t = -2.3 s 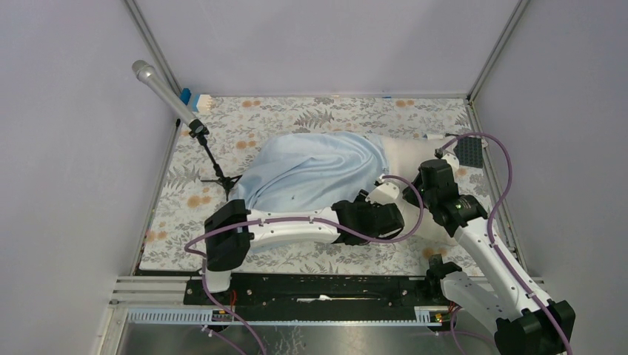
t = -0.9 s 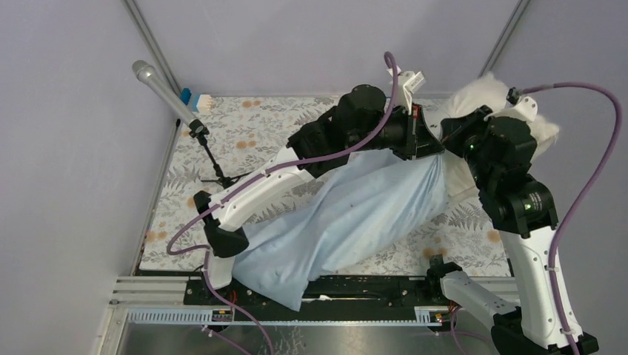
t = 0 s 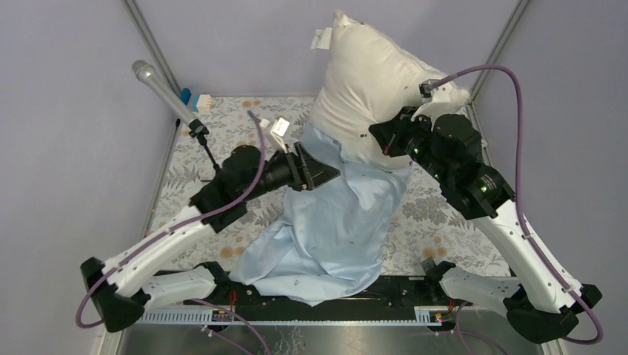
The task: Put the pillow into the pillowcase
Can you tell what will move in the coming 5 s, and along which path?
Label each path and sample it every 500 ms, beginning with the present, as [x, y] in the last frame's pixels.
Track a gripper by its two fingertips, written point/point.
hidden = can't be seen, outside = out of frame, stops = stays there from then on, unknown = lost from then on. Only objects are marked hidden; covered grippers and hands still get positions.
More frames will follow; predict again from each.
white pillow: [377, 104] [381, 116] [382, 129] [419, 89] [371, 106] [359, 112] [365, 109] [361, 109] [348, 110] [334, 111] [335, 114]
light blue pillowcase: [329, 222] [318, 224] [305, 227] [351, 203] [361, 206] [361, 208] [361, 207] [362, 208] [363, 209] [364, 211] [366, 204]
robot's left gripper: [328, 171]/[340, 171] [324, 163]/[345, 156] [337, 152]/[339, 152] [386, 103]/[386, 103] [320, 179]/[320, 179] [310, 175]/[322, 167] [306, 173]/[320, 162] [320, 164]/[321, 163] [312, 138]/[312, 138] stops
robot's right gripper: [371, 126]/[371, 126] [363, 132]/[363, 132] [368, 133]/[368, 133] [377, 76]/[377, 76] [332, 150]/[332, 150] [343, 134]/[343, 134] [341, 137]/[341, 137] [341, 141]/[341, 141] [318, 163]/[319, 162] [305, 166]/[316, 145] [370, 72]/[403, 70]

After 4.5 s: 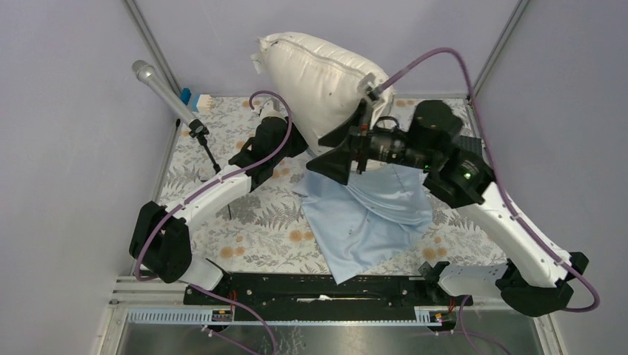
white pillow: [334, 111] [336, 115] [336, 115] [336, 115] [338, 110] [342, 102] [360, 71] [382, 65] [368, 64] [360, 75] [366, 76]
light blue pillowcase: [364, 211] [366, 204] [366, 204] [366, 204] [366, 202] [366, 199] [335, 176] [388, 150] [348, 126] [356, 132] [364, 129]
robot's left gripper: [311, 137]/[311, 136] [309, 137]/[310, 137] [309, 137]/[309, 137] [309, 137]/[309, 137] [309, 137]/[309, 137] [312, 127]/[312, 127] [315, 54]/[315, 54] [319, 37]/[319, 37] [315, 15]/[316, 14] [291, 34]/[292, 34] outside
robot's right gripper: [307, 163]/[318, 141] [376, 69]/[408, 69] [395, 91]/[419, 99] [396, 123]/[413, 127] [396, 128]/[406, 130] [401, 105]/[401, 105] [407, 74]/[407, 74] [437, 24]/[437, 24] [443, 12]/[443, 12] [432, 28]/[432, 28] outside

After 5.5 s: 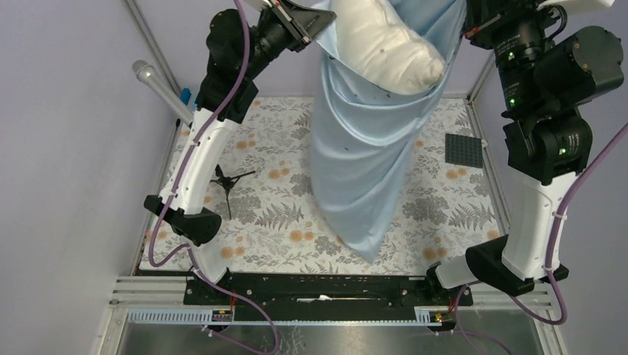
white pillow: [375, 77] [361, 87] [380, 92] [369, 95] [376, 108] [369, 126] [330, 165] [344, 194] [341, 196] [341, 196] [350, 187]
light blue pillowcase: [373, 125] [359, 108] [380, 110] [366, 109] [373, 121] [366, 131] [330, 167] [346, 193] [342, 195] [343, 195] [353, 186]
robot's left gripper: [329, 10]/[329, 10] outside outside outside [351, 17]/[351, 17] [357, 27]/[357, 26] [367, 41]/[367, 40] [353, 84]/[375, 75] [298, 173]/[325, 172] [289, 225]/[317, 225] [295, 221]/[299, 220]
robot's right gripper: outside outside [462, 7]/[462, 7] [451, 19]/[451, 19] [434, 36]/[456, 41] [408, 43]/[448, 37] [374, 84]/[406, 70] [387, 87]/[419, 84] [364, 113]/[389, 109] [360, 130]/[373, 129] [379, 124]/[379, 124]

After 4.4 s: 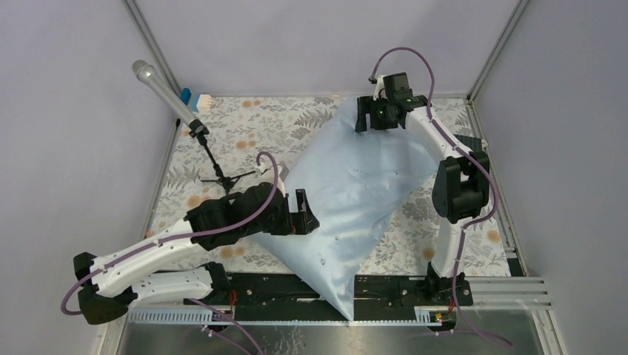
white pillow: [341, 196] [347, 191] [360, 160] [341, 136] [326, 152] [323, 148] [322, 147] [321, 146] [311, 137] [305, 131] [304, 131]
light blue pillowcase: [342, 195] [350, 190] [364, 161] [347, 139] [335, 156] [330, 153] [328, 152] [328, 152] [319, 143] [314, 138] [311, 137]
robot's left gripper: [290, 223]/[318, 223] [293, 226]/[304, 225] [302, 166]/[303, 166] [287, 83]/[291, 82] [321, 108]/[350, 111] [366, 158]/[393, 178] [371, 176]/[392, 197] [362, 182]/[382, 201] [357, 172]/[359, 173] [344, 160]/[346, 160] [347, 160]/[349, 160]
robot's right gripper: [357, 130]/[376, 127] [374, 127]/[374, 127] [415, 107]/[415, 107] [392, 136]/[392, 136] [367, 133]/[388, 144] [429, 142]/[451, 158] [437, 154]/[460, 171] [451, 147]/[473, 165] [429, 163]/[449, 178] [393, 192]/[396, 195] [369, 179]/[373, 182]

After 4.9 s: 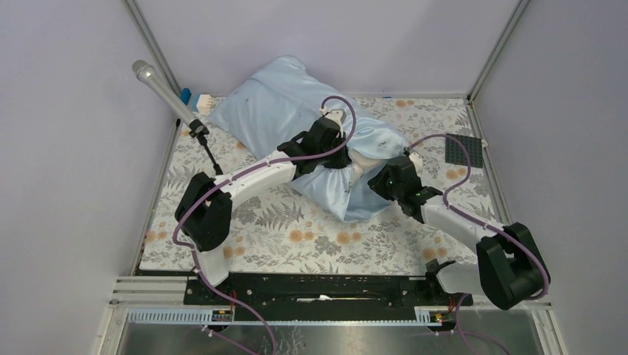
robot's left gripper: [346, 160]/[348, 160] [350, 158]/[352, 158] [351, 151]/[353, 150] [351, 143]/[353, 142] [342, 162]/[344, 161] [344, 160]/[346, 159] [347, 149]/[348, 148] [344, 144]/[345, 143] [335, 161]/[336, 161] [336, 159]/[336, 158] [343, 139]/[344, 139]
robot's right gripper: [370, 181]/[374, 184] [370, 171]/[379, 177] [371, 166]/[389, 176] [372, 170]/[380, 173] [379, 173]/[379, 173] [367, 181]/[373, 184] [363, 167]/[377, 173] [374, 167]/[376, 167] [384, 180]/[384, 180] [374, 172]/[379, 174] [372, 159]/[384, 161]

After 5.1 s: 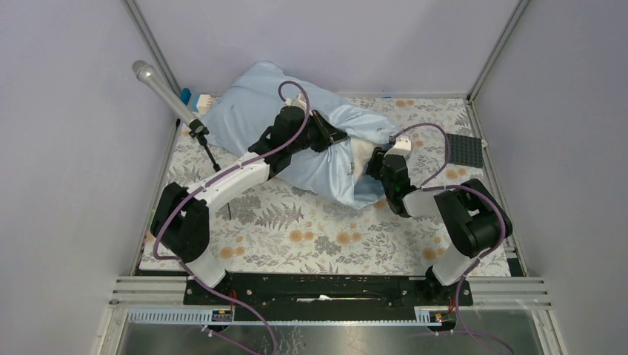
robot's left gripper: [346, 135]/[346, 134] [353, 133]/[355, 132] [358, 150]/[387, 160] [357, 154]/[379, 172] [352, 163]/[353, 163] [347, 137]/[349, 138] [348, 139]/[350, 140] [349, 136]/[352, 137] [351, 137]/[354, 137] [352, 132]/[355, 133] [357, 129]/[359, 129]
robot's right gripper: [370, 159]/[384, 160] [375, 161]/[375, 161] [401, 161]/[404, 164] [420, 158]/[432, 173] [417, 157]/[430, 170] [388, 152]/[395, 157] [362, 146]/[378, 151] [361, 148]/[378, 152] [371, 143]/[389, 148] [376, 138]/[399, 141] [374, 136]/[397, 140]

